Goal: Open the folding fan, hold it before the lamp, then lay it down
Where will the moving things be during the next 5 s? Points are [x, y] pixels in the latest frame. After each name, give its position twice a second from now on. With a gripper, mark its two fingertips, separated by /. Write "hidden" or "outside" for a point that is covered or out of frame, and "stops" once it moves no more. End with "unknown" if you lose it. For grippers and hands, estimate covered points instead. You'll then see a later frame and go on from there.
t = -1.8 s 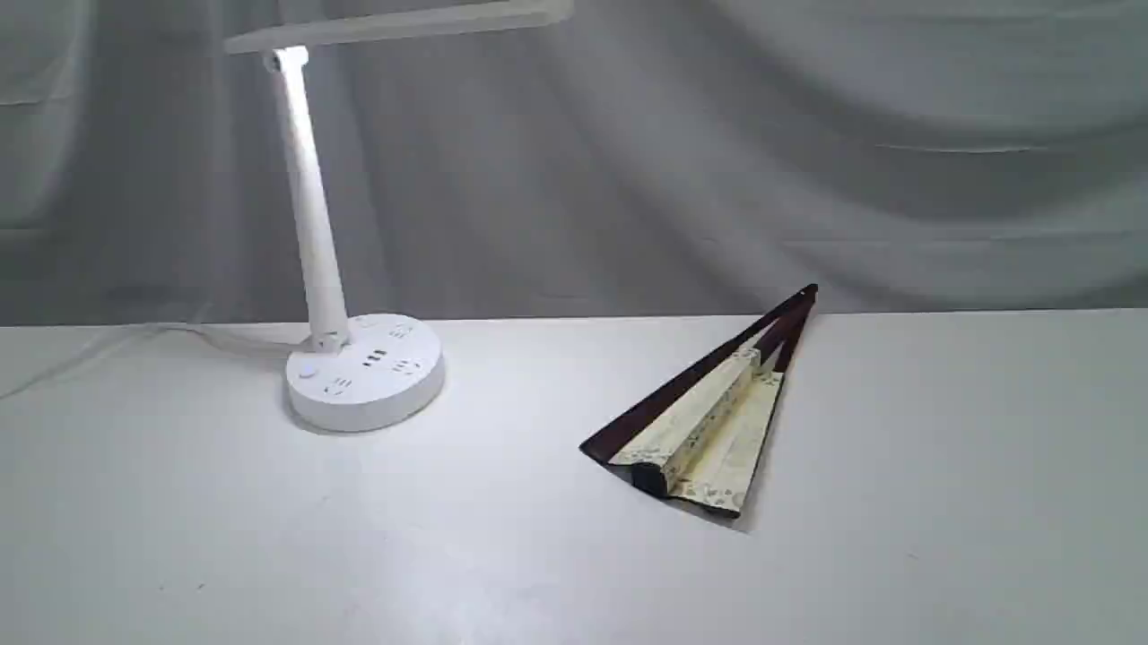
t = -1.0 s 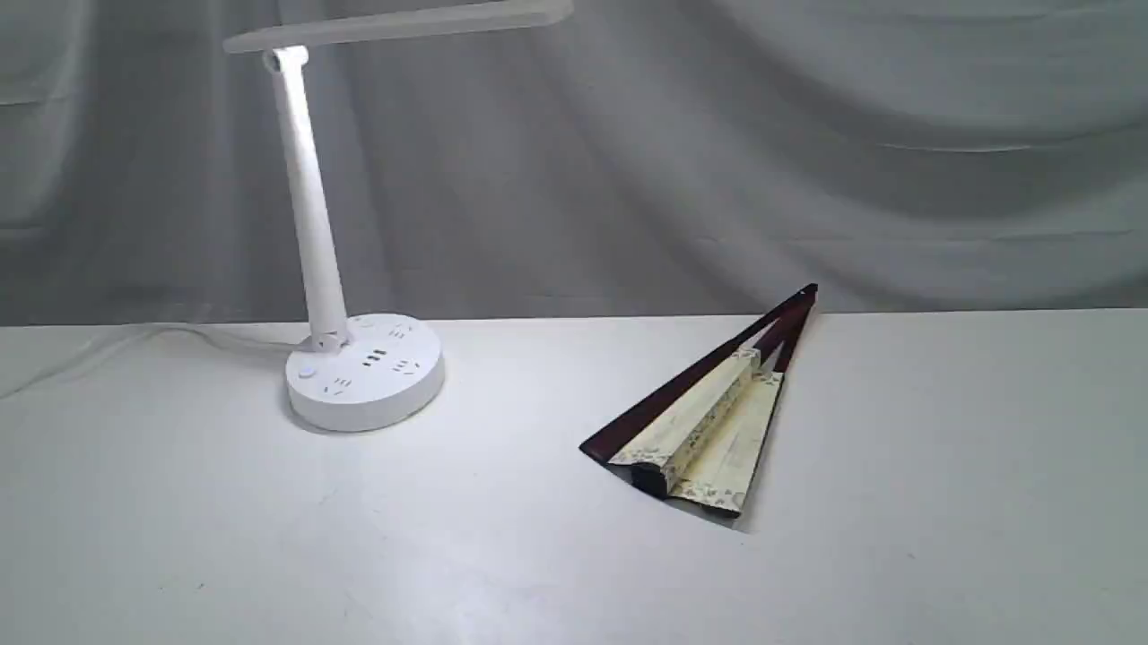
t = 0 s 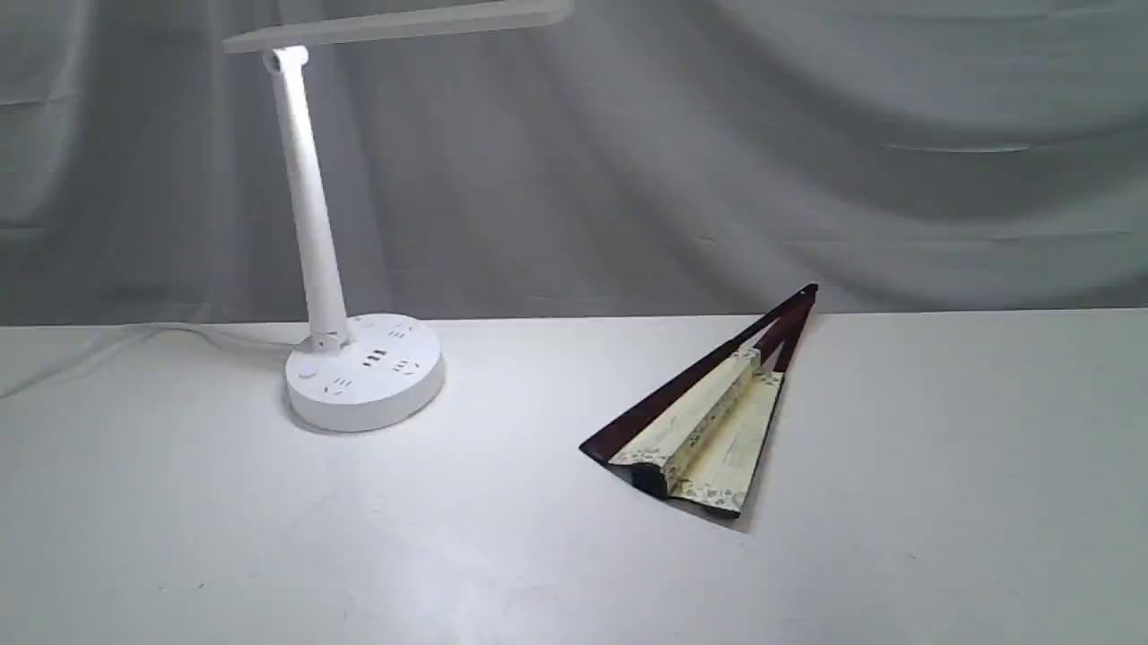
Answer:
robot's left gripper: outside outside [76, 387]/[111, 383] [179, 427]/[210, 425] [343, 454]/[371, 457] [425, 492]/[452, 492] [572, 419]/[602, 419] [610, 402]/[669, 408] [632, 410]/[691, 414] [653, 438]/[709, 449] [663, 450]/[698, 460]
robot's right gripper: outside outside outside [1076, 495]/[1138, 490] [1020, 473]/[1076, 474] [1008, 488]/[1064, 493] [1008, 497]/[1064, 501] [1008, 494]/[1064, 496] stops

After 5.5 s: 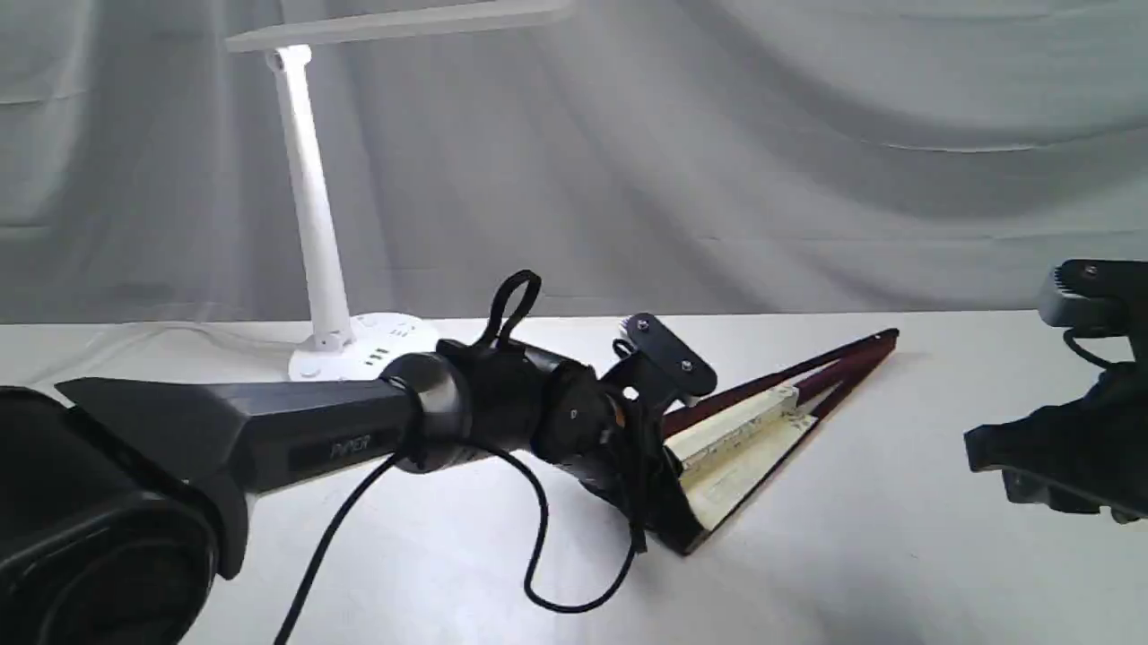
folding paper fan: [748, 439] [755, 500] [749, 499] [746, 498] [746, 498] [743, 489] [745, 482] stops
robot's left gripper: [650, 471]/[675, 498] [640, 485]/[643, 502] [621, 443]/[640, 517] [666, 412]/[736, 439] [696, 511]/[716, 516] [658, 494]/[671, 495] [643, 456]/[657, 456] [632, 489]/[646, 491] [636, 505]/[650, 508] [643, 507]/[657, 510] [638, 518]/[652, 522]
robot's right gripper: [1008, 489]/[1064, 491] [1008, 489]/[1063, 490] [1008, 489]/[1063, 490] [1008, 491]/[1063, 492] [1008, 495]/[1063, 496] [997, 544]/[1051, 546] [947, 462]/[995, 464] [877, 431]/[914, 438] [827, 437]/[856, 445] [797, 447]/[822, 458] [794, 463]/[817, 476]

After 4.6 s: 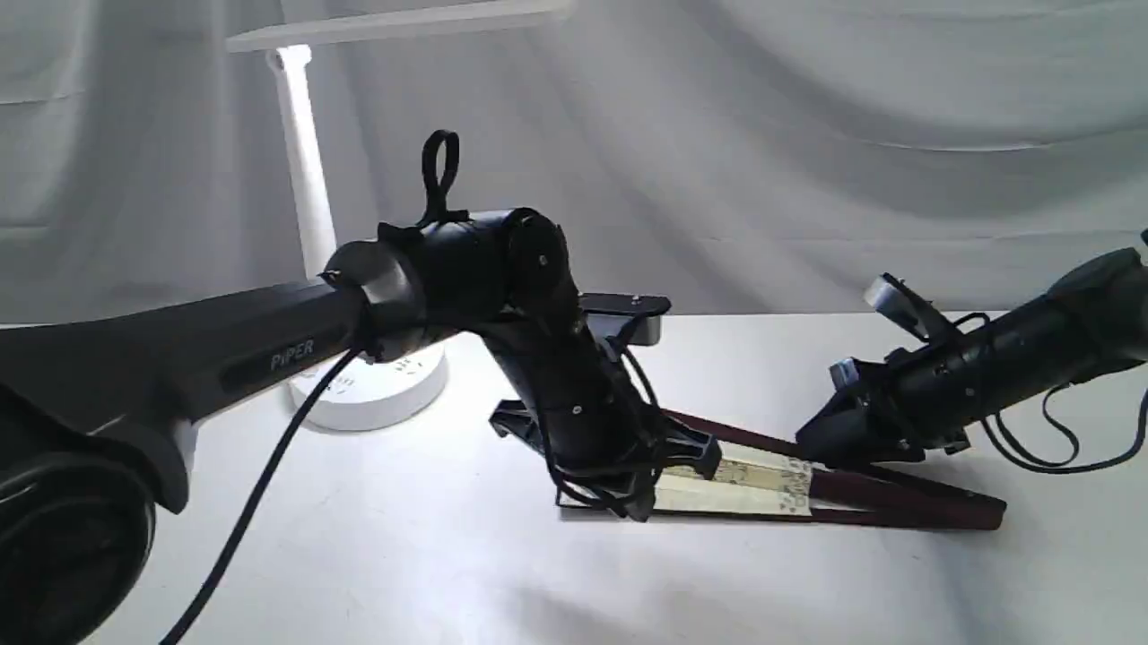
folding paper fan: [746, 477] [751, 483] [755, 489] [779, 472] [801, 441] [812, 460] [852, 487] [860, 476] [856, 454] stops
robot's left gripper: [642, 507]/[656, 510] [636, 523]/[650, 527] [635, 525]/[649, 529] [622, 522]/[636, 527] [633, 494]/[646, 498] [634, 491]/[647, 496] [641, 484]/[654, 489] [667, 517]/[668, 517] [684, 487]/[685, 487] [653, 473]/[654, 473] [665, 434]/[666, 434]
robot's right gripper: [796, 450]/[820, 462] [799, 471]/[823, 483] [790, 478]/[811, 488] [806, 471]/[813, 476] [828, 426]/[834, 431] [833, 445]/[837, 451] [909, 480]/[914, 486] [912, 467]/[916, 474] [907, 445]/[911, 451] stops

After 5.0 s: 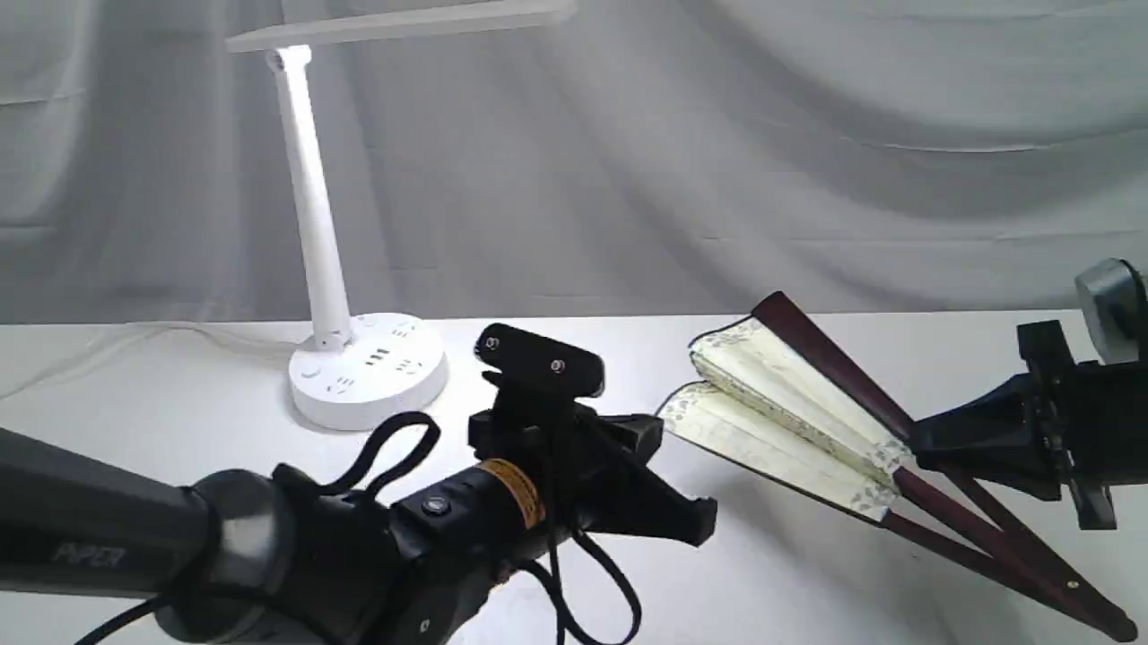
folding paper fan: [856, 450] [856, 450] [854, 440] [848, 431] [854, 410] [856, 405] [856, 405] [857, 401] [857, 398] [854, 393] [838, 398]
robot's left gripper: [665, 434]/[666, 434] [699, 444]/[736, 447] [753, 452]/[788, 401] [794, 463]/[806, 396] [822, 492]/[838, 424] [774, 423]/[779, 387] [793, 468]/[798, 416] [791, 412]/[795, 365] [792, 393]/[794, 377] [792, 381]/[792, 377] [790, 399]/[792, 369]
robot's right gripper: [908, 441]/[911, 447] [909, 441]/[912, 447] [907, 429]/[910, 435] [893, 427]/[896, 433] [907, 397]/[910, 403] [912, 394]/[915, 401] [912, 393]/[915, 399] [912, 397]/[915, 403] [912, 396]/[914, 402] [911, 392]/[913, 399] [878, 399]/[881, 405]

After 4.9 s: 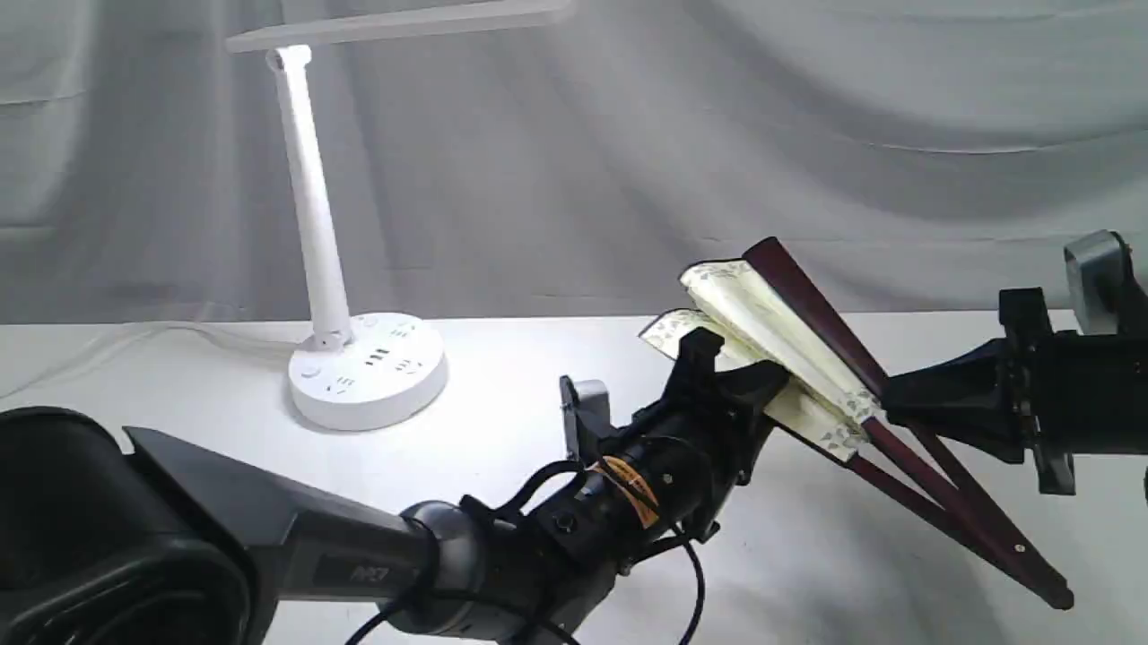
folding paper fan: [832, 396] [862, 408] [864, 415] [856, 424] [846, 413] [836, 396] [832, 356] [821, 332] [813, 345] [811, 359] [780, 353]
robot's left gripper: [789, 398]/[791, 369] [805, 373]/[805, 371] [825, 385]/[825, 383] [826, 395]/[826, 393] [774, 387]/[774, 385] [725, 399]/[724, 398] [648, 373]/[648, 372] [597, 372]/[596, 369] [597, 382]/[596, 379] [601, 386]/[600, 382] [569, 394]/[568, 390]
robot's right gripper: [878, 399]/[881, 405] [874, 392]/[884, 416] [871, 367]/[887, 404] [868, 402]/[870, 409] [924, 375]/[926, 382] [938, 371]/[940, 378] [996, 341]/[997, 349] [1038, 334]/[1038, 343] [1104, 410]/[1103, 419] [1115, 423]/[1114, 433] [1077, 409]/[1075, 418]

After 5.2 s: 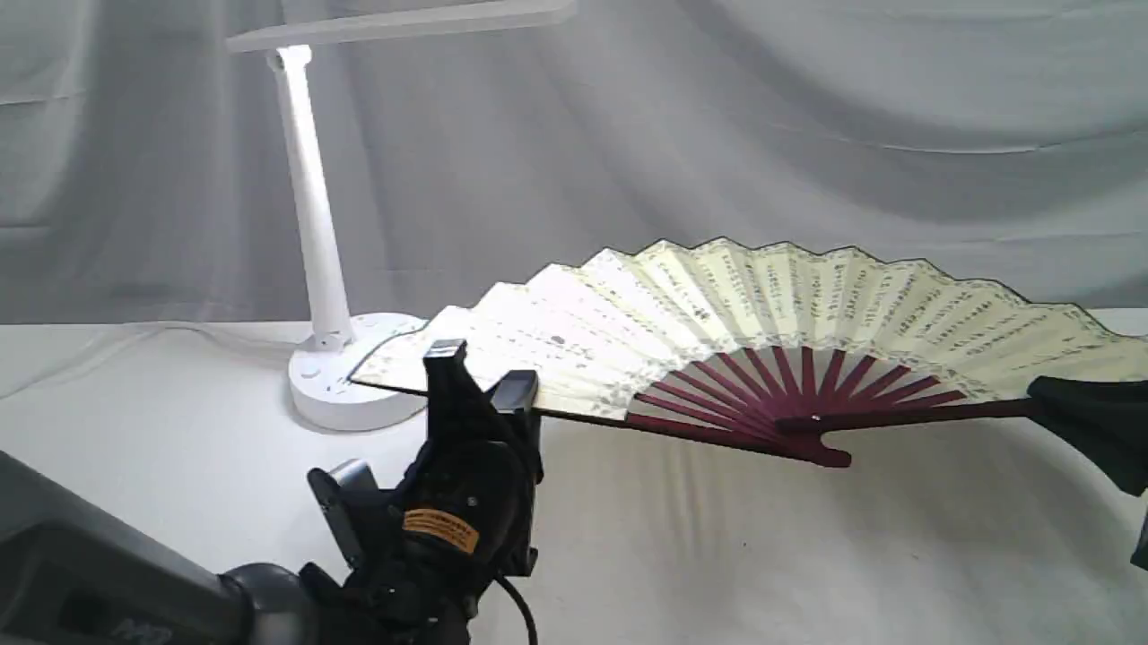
folding paper fan: [746, 344] [664, 317] [564, 257] [507, 196] [498, 165] [502, 148] [504, 135] [504, 129] stops
robot's left gripper: [519, 381]/[517, 376] [430, 371]/[427, 366] [314, 330]/[311, 324] [252, 252]/[248, 245] [233, 243]/[230, 238] [230, 243]/[227, 239] [227, 220]/[224, 215] stops
robot's right gripper: [1025, 394]/[1023, 404] [932, 373]/[931, 382] [828, 288]/[827, 297] [796, 230]/[795, 240] [805, 170]/[804, 181] [804, 158]/[804, 169] [814, 118]/[813, 129] stops

